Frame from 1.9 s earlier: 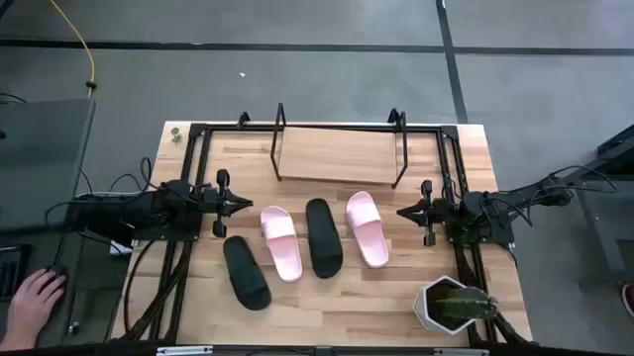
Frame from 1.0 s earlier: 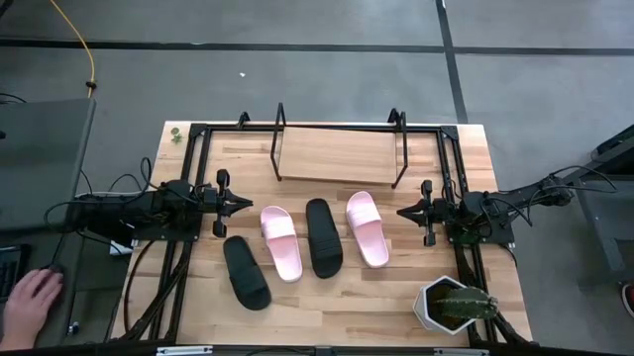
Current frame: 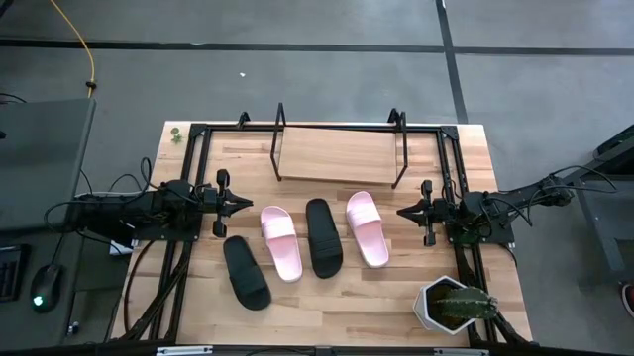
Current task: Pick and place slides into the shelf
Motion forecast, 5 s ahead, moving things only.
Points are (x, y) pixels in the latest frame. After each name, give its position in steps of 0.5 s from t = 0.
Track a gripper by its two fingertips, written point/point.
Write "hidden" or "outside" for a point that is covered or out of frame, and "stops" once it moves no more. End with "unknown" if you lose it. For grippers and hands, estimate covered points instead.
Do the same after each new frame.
robot's left gripper: (252, 204)/(252, 204) (252, 204)/(252, 204) (252, 204)/(252, 204) (252, 204)/(252, 204) (252, 204)/(252, 204) (252, 203)/(252, 204) (252, 203)/(252, 204) (252, 203)/(252, 204) (250, 195)/(250, 195) (248, 193)/(248, 193) (238, 174)/(238, 174)

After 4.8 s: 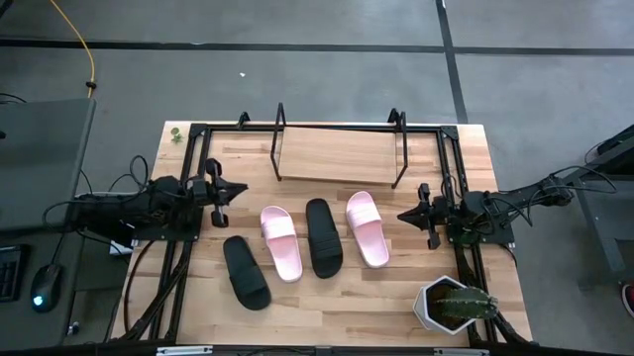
robot's left gripper: (247, 186)/(247, 186) (233, 172)/(233, 172) (232, 175)/(232, 175) (225, 179)/(225, 180) (225, 179)/(225, 180) (234, 179)/(234, 180) (236, 180)/(236, 180) (236, 180)/(236, 180) (236, 180)/(236, 180) (236, 180)/(236, 180) (241, 194)/(241, 195)
robot's right gripper: (397, 218)/(397, 217) (406, 209)/(406, 209) (425, 209)/(425, 208) (441, 181)/(441, 180) (436, 176)/(436, 175) (416, 181)/(416, 181) (385, 184)/(385, 184) (372, 186)/(372, 185) (371, 191)/(371, 191) (369, 203)/(369, 202) (361, 194)/(361, 194)

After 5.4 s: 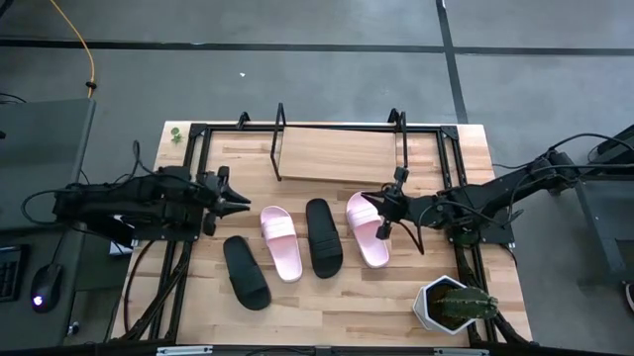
pink slide sandal: (281, 243) (281, 243) (281, 243) (281, 243) (281, 243) (281, 243) (281, 243) (279, 242) (277, 241) (276, 237) (279, 225)
robot's left gripper: (251, 203)/(251, 208) (270, 199)/(270, 214) (279, 212)/(279, 226) (278, 226)/(277, 239) (273, 236)/(272, 249) (269, 232)/(269, 245) (273, 230)/(272, 242) (271, 225)/(271, 237) (272, 228)/(272, 229) (273, 223)/(273, 224) (276, 213)/(276, 214)

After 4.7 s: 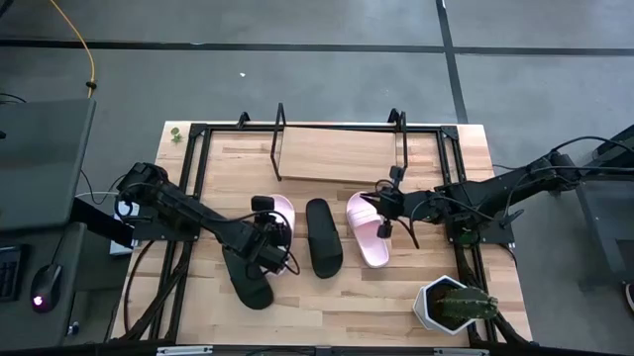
pink slide sandal: (276, 233) (281, 220) (291, 205) (305, 194) (311, 180) (316, 173) (321, 177) (324, 183) stops
robot's left gripper: (274, 218)/(274, 219) (276, 207)/(276, 208) (282, 186)/(282, 186) (299, 172)/(300, 173) (305, 162)/(305, 163) (313, 152)/(313, 153) (314, 156)/(314, 157) (319, 163)/(319, 163) stops
robot's right gripper: (360, 196)/(361, 196) (356, 206)/(356, 203) (360, 214)/(361, 201) (358, 220)/(359, 205) (351, 216)/(354, 203) (334, 222)/(335, 212) (328, 226)/(329, 216) (327, 221)/(327, 211) (325, 222)/(325, 211) (324, 220)/(325, 208) (324, 216)/(324, 205)

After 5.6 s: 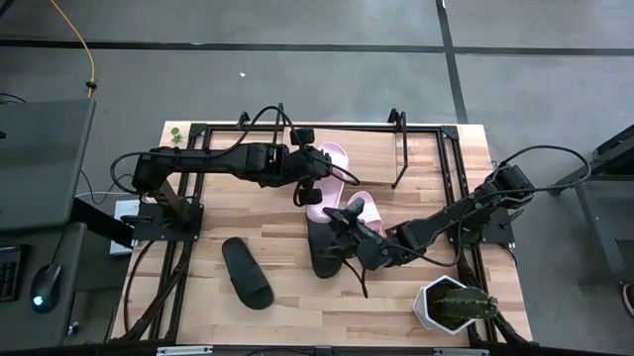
pink slide sandal: (327, 182) (330, 179) (336, 178) (347, 173) (359, 167) (368, 163) (374, 159) (380, 158) (386, 159) (389, 157) (390, 156)
robot's left gripper: (323, 161)/(323, 163) (317, 145)/(320, 156) (304, 133)/(309, 150) (304, 157)/(305, 170) (302, 167)/(302, 177) stops
robot's right gripper: (324, 212)/(324, 210) (326, 209)/(326, 207) (334, 200)/(334, 197) (340, 195)/(340, 192) (362, 186)/(362, 183) (367, 182)/(367, 180) (372, 174)/(372, 172) (376, 178)/(377, 175) (382, 184)/(382, 182) (383, 183)/(385, 176) (384, 186)/(389, 173)

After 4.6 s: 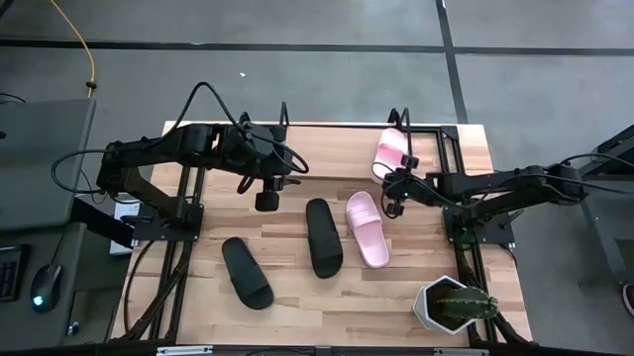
robot's right gripper: (384, 184)/(387, 175) (384, 186)/(389, 172) (389, 183)/(396, 170) (392, 191)/(399, 179) (391, 199)/(396, 185) (377, 196)/(380, 185) (372, 192)/(372, 191) (380, 186)/(380, 186) (383, 185)/(383, 185) (390, 181)/(390, 181) (393, 180)/(393, 180)

